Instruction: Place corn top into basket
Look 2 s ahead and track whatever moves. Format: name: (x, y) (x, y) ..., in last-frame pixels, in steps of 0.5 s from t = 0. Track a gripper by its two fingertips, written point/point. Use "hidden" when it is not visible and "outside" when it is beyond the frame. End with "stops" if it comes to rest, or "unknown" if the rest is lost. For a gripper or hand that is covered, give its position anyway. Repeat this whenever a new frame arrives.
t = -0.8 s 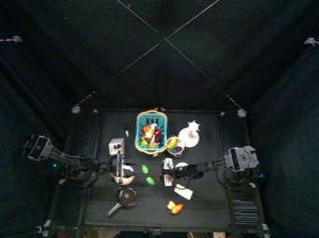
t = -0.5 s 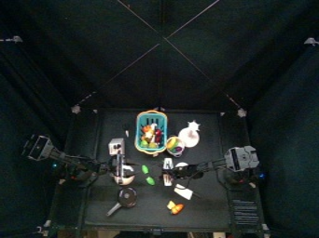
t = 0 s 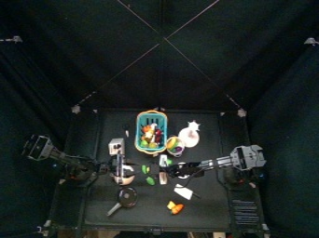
robot's right gripper: (149, 173)/(149, 164) (143, 160)/(144, 151) (143, 138)/(146, 130) (144, 138)/(148, 131) (145, 140)/(149, 131)

